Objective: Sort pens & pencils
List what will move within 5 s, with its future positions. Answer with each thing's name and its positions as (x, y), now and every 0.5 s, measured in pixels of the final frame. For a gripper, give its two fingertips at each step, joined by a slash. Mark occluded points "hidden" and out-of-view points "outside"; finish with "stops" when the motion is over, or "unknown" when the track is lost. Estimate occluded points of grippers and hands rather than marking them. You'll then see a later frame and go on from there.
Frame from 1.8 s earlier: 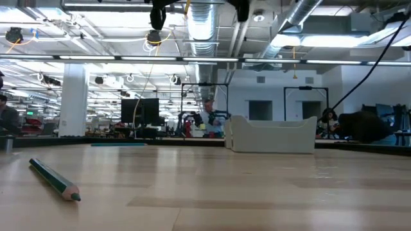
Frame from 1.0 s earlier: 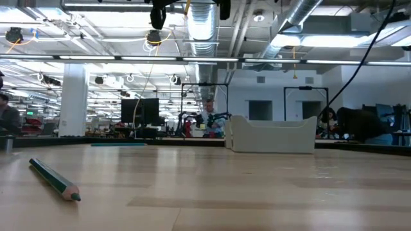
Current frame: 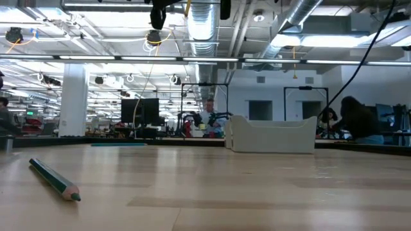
yellow pencil: (188, 5) (214, 34) (241, 63) (261, 96) (267, 119) hidden hidden hidden hidden hidden hidden
robot's left gripper: outside outside outside (173, 7)/outside (170, 13)/(171, 5) (170, 16)/(170, 8) (170, 16)/(170, 7) outside (138, 49)/(109, 42) (87, 105)/(35, 102) (66, 161)/(7, 165)
robot's right gripper: outside outside (210, 38)/(211, 41) (241, 87)/(241, 88) (248, 128)/(248, 129) (248, 127)/(250, 128) (243, 94)/(246, 97) (237, 27)/(241, 38) (237, 24)/(242, 37) (223, 38)/(230, 51) (218, 30)/(225, 43)

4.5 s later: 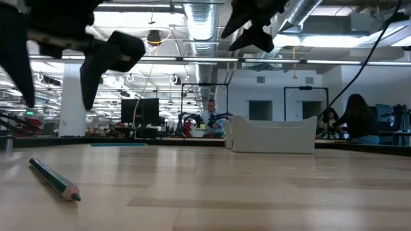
green pencil: (55, 180) (55, 180) (55, 180) (57, 179) (70, 177) (83, 176) (89, 174) (92, 173) stops
robot's left gripper: (87, 105)/(35, 102) (66, 161)/(7, 165) (57, 165)/outside (50, 177)/(15, 181) (47, 177)/(21, 180) (38, 178)/(25, 180) (40, 176)/(39, 176) (49, 168)/(49, 168) (57, 168)/(55, 168) (44, 179)/(42, 179) (40, 180)/(31, 181)
robot's right gripper: (223, 38)/(230, 51) (218, 30)/(225, 43) (218, 29)/(225, 43) (218, 30)/(225, 44) (219, 30)/(225, 43) (219, 30)/(225, 43) (219, 30)/(225, 43) (219, 30)/(225, 44) (226, 37)/(233, 50) stops

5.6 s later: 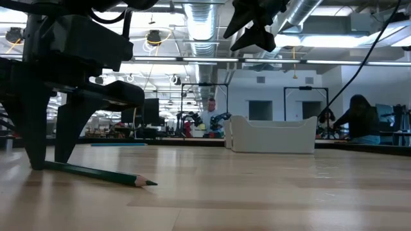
green pencil: (94, 174) (96, 173) (99, 171) (118, 150) (138, 123) (159, 75) (180, 28) (184, 10) (185, 4) (186, 1) hidden
robot's left gripper: (55, 178)/(38, 180) (49, 180)/(46, 180) (51, 173)/(50, 174) (74, 162)/(72, 162) (118, 124)/(117, 124) (150, 65)/(149, 65) (174, 30)/(174, 29) (183, 13)/(183, 13) (187, 1)/(187, 0) outside outside
robot's right gripper: (226, 37)/(233, 50) (226, 37)/(233, 50) (226, 37)/(233, 50) (226, 38)/(233, 51) (227, 38)/(233, 51) (228, 43)/(235, 55) (214, 27)/(220, 40) (206, 6)/(210, 21) outside outside outside

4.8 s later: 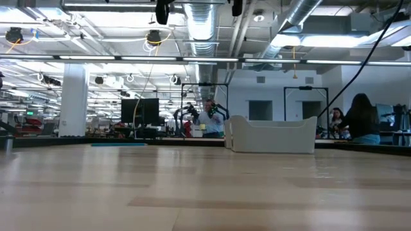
green pencil: hidden hidden hidden hidden hidden hidden hidden hidden (191, 1) (197, 8) (231, 53)
robot's right gripper: outside outside outside outside outside outside outside outside outside outside (221, 52)/(222, 54)

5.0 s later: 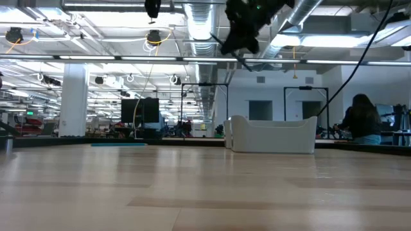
green pencil: (231, 53) (258, 87) (268, 112) (270, 126) (268, 126) (267, 126) hidden hidden hidden hidden hidden
robot's left gripper: outside outside (179, 4)/outside (175, 19)/(176, 13) stops
robot's right gripper: (221, 52)/(222, 54) (250, 90)/(250, 91) (259, 126)/(260, 127) (261, 131)/(262, 132) (259, 131)/(260, 132) (257, 132)/(257, 132) (259, 133)/(260, 133) (261, 133)/(261, 133) (266, 141)/(267, 141) (268, 150)/(269, 150) (254, 125)/(257, 127)

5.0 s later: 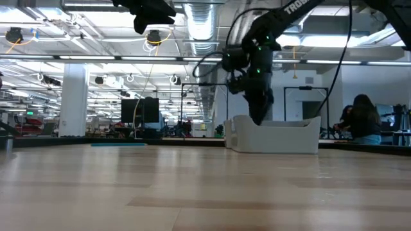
robot's left gripper: (174, 21)/(175, 15) (166, 36)/(167, 31) (161, 43)/(164, 38) (156, 49)/(161, 43) (131, 91)/(142, 87) (134, 111)/(145, 110) (132, 113)/(143, 113) (129, 121)/(139, 121) (123, 130)/(134, 131) (118, 142)/(129, 145) (121, 145)/(134, 145)
robot's right gripper: (254, 125)/(257, 127) (223, 58)/(229, 64) outside/(248, 7) outside/(267, 3) (263, 12)/(267, 23) (254, 12)/(258, 24) stops

